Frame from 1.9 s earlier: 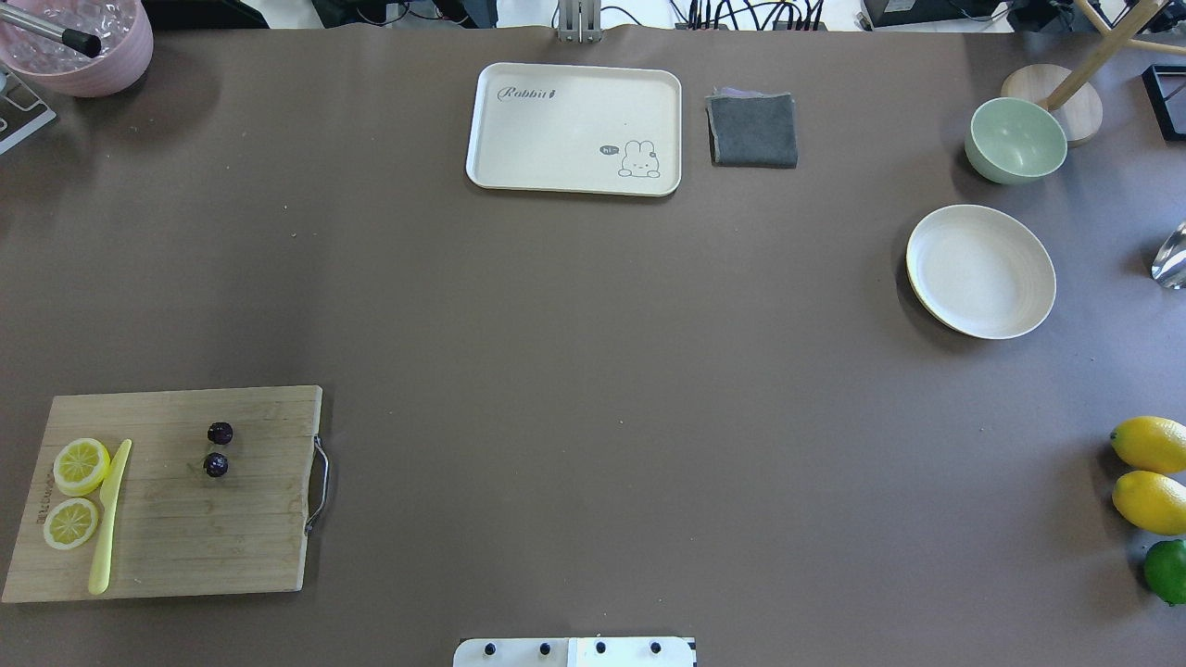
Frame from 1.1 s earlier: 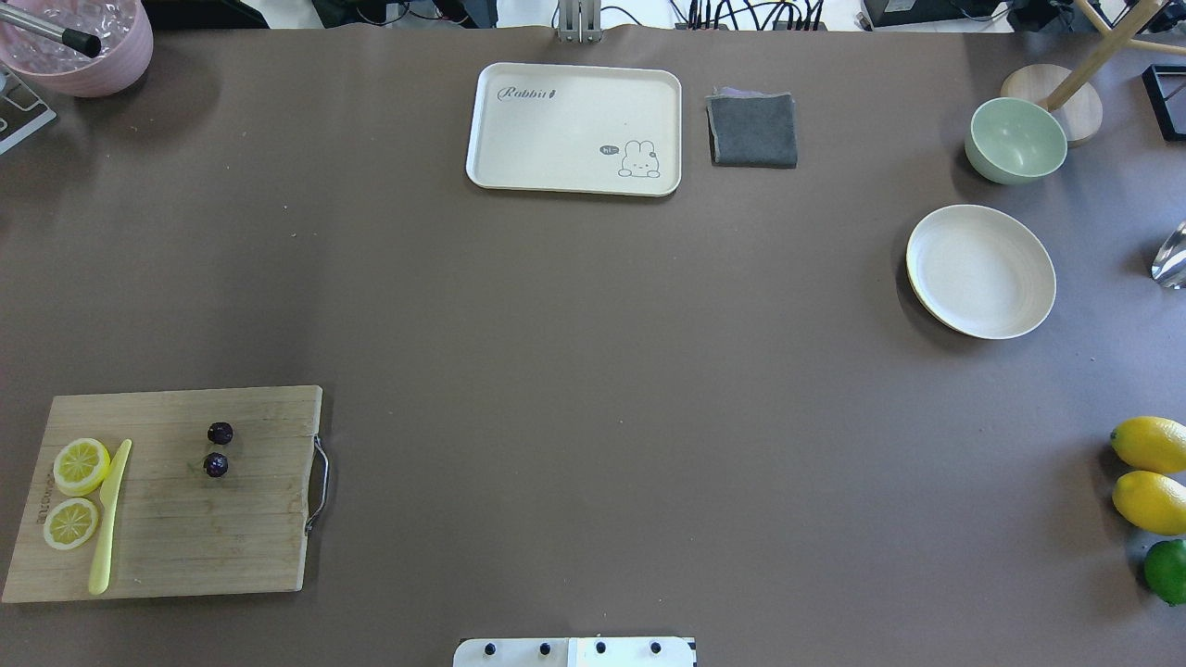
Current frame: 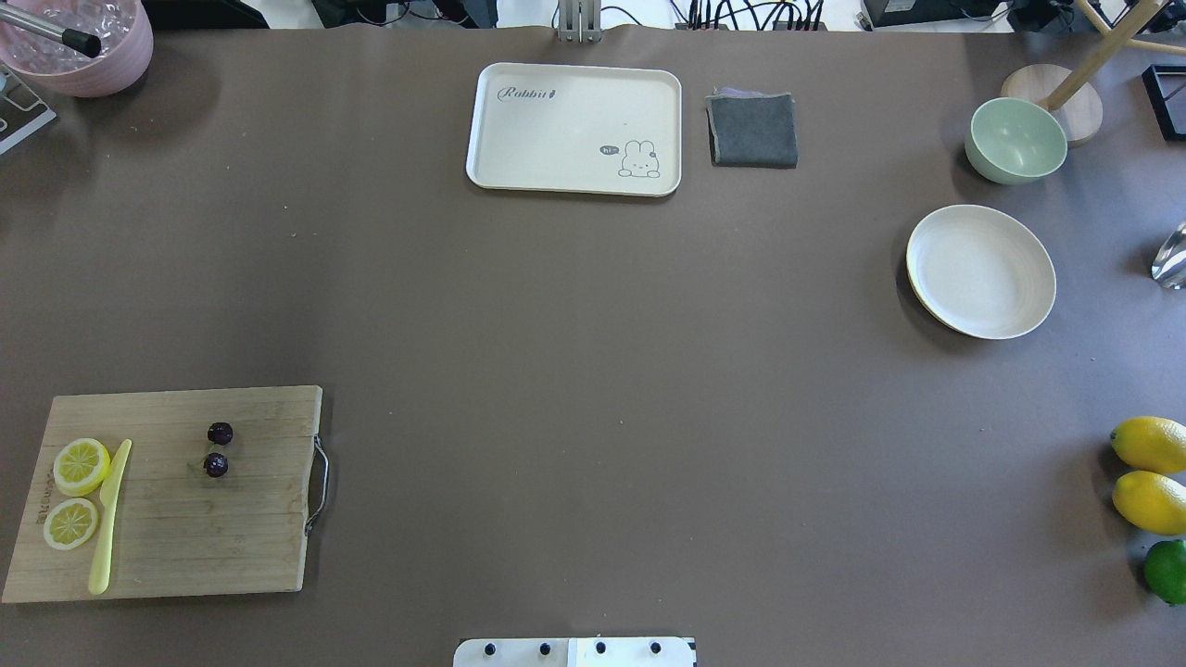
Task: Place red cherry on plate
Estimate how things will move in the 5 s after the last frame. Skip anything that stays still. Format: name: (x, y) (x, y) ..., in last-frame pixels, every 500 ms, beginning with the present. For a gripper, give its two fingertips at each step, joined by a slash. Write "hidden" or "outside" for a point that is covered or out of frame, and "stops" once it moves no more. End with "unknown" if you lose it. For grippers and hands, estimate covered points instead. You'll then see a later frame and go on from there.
round cream plate: (980, 271) (980, 271) (980, 271) (980, 271) (980, 271) (961, 261) (852, 254) (706, 275) (610, 333) (582, 370) (584, 372)
robot's left gripper: outside outside outside outside outside outside outside outside/(61, 278) (94, 375)/(155, 369) (153, 429)/(213, 423) (180, 438)/(231, 434)
robot's right gripper: outside (1183, 306)/outside (1111, 273)/(1168, 278) (1044, 271)/(1099, 279) (1031, 280)/(1069, 284) (1029, 273)/(1033, 274) (938, 254)/(941, 255) (770, 301)/(773, 303) (672, 360)/(675, 362) (654, 390)/(658, 392) (641, 373)/(684, 392)

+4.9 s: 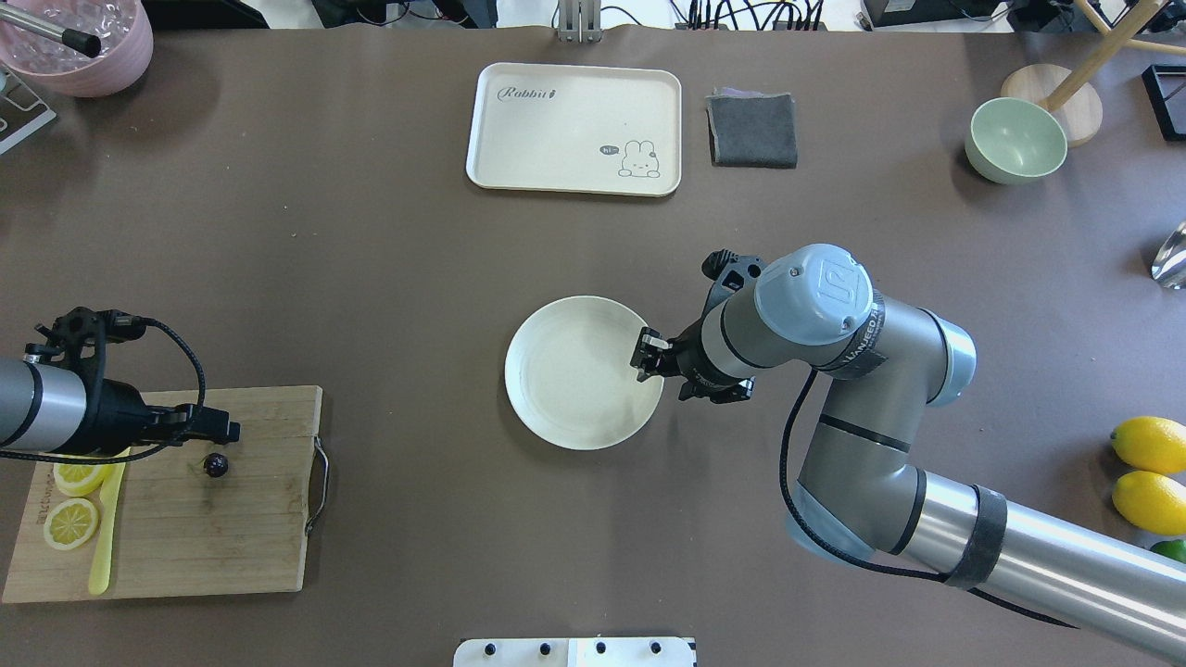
pair of dark red cherries: (217, 448) (217, 448) (217, 448) (219, 448) (281, 431) (430, 395) (537, 379) (595, 382) stops
robot's left gripper: (176, 438)/(228, 434) (194, 435)/(235, 433) (206, 435)/(228, 434) (213, 434)/(225, 434) (259, 420)/(268, 419) (402, 375)/(412, 373) (556, 361)/(567, 357) (572, 363)/(602, 354) (474, 342)/(537, 330) (262, 253)/(335, 270) outside/(35, 219)
robot's right gripper: (642, 375)/(681, 392) (636, 364)/(698, 391) (661, 345)/(723, 373) (760, 293)/(824, 313) (871, 265)/(936, 276) (1003, 282)/(1069, 282) (1099, 302)/(1165, 295) (1136, 313)/outside (1149, 305)/outside (1167, 299)/outside (1173, 297)/outside

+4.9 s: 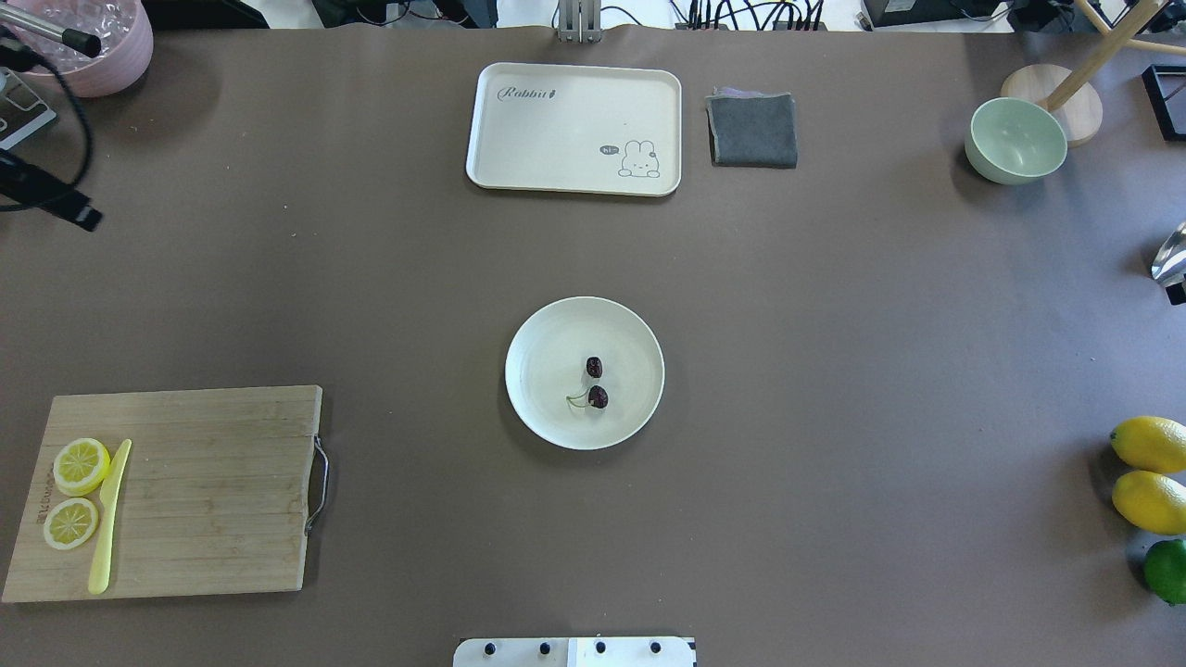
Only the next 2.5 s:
robot's left gripper: (14, 192)/(82, 224) outside outside stops
robot's right gripper: (1172, 297)/outside (1183, 295)/outside outside outside outside outside

